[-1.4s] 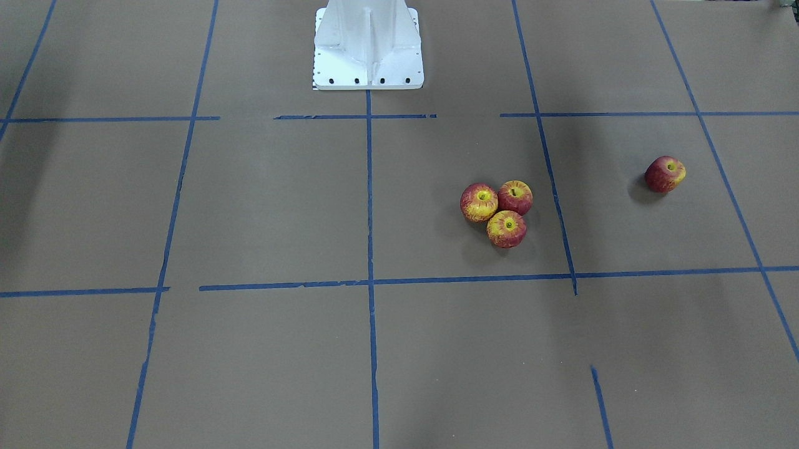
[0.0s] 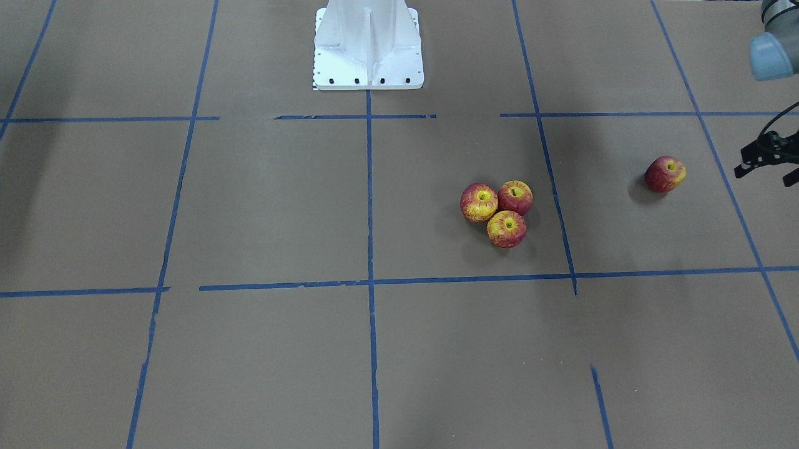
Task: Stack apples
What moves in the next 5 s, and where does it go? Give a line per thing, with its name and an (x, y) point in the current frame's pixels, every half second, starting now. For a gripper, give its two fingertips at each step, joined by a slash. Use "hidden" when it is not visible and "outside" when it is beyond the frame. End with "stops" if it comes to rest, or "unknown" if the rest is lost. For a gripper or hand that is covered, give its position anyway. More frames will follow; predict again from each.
red-yellow apple: (665, 175) (665, 175) (665, 175) (665, 175) (662, 175) (638, 179) (587, 188) (553, 189) (520, 189) (511, 192) (511, 194)
robot's left gripper: (783, 183)/(737, 175) (711, 177)/(669, 174) (695, 172)/(654, 170) (683, 169)/(643, 167) (678, 172)/(642, 169) (661, 178)/(629, 174) (592, 189)/(560, 188) (523, 185)/(490, 186) (518, 188)/(485, 190) stops

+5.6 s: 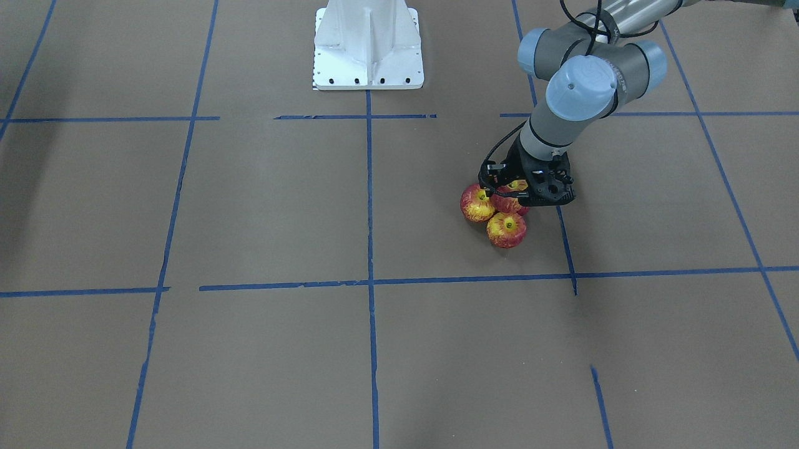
robot's left gripper: (518, 193)/(485, 195) (522, 191)/(480, 193) (553, 180)/(506, 181) (699, 169)/(639, 164) outside/(785, 141) outside outside outside outside outside outside

